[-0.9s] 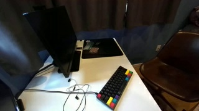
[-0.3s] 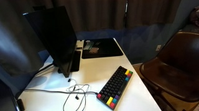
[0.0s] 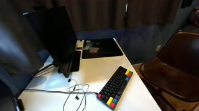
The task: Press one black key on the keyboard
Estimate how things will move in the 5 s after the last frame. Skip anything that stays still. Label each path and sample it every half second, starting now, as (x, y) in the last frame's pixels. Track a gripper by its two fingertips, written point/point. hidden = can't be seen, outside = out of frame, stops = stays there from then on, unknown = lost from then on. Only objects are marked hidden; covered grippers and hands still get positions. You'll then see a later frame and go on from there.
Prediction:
gripper: (183, 8)/(187, 6) (174, 27)/(188, 28) (172, 28)/(186, 30) (147, 48)/(161, 54) (125, 63)/(131, 73) (121, 64)/(126, 74) (111, 71)/(112, 79) (107, 79)/(107, 80) (104, 85)/(104, 85) (103, 84)/(103, 84) (102, 86)/(102, 86)

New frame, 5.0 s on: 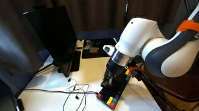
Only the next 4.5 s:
gripper: (102, 86)/(102, 86) (103, 88)/(103, 88) (102, 88)/(102, 88) (102, 88)/(102, 88) (102, 88)/(102, 88) (102, 88)/(102, 88) (101, 88)/(101, 88) (98, 82)/(98, 85) (101, 75)/(100, 85) (108, 67)/(110, 77)

